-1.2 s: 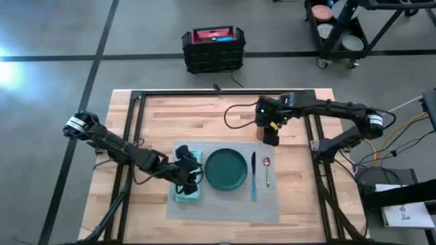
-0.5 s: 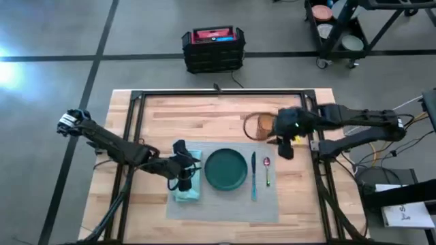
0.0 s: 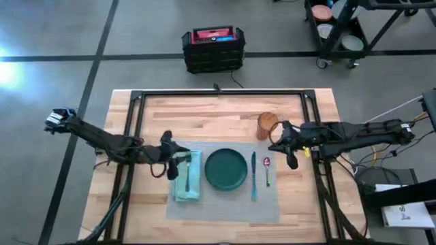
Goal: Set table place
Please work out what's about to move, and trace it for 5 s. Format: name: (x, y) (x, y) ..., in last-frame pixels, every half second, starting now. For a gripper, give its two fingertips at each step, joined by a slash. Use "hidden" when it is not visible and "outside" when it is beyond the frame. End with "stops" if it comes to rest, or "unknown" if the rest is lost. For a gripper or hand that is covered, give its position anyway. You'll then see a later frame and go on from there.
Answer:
left gripper: (190, 150)/(189, 157) (185, 142)/(186, 148) (180, 143)/(181, 147) (179, 145)/(179, 146) (176, 145)/(176, 146) stops

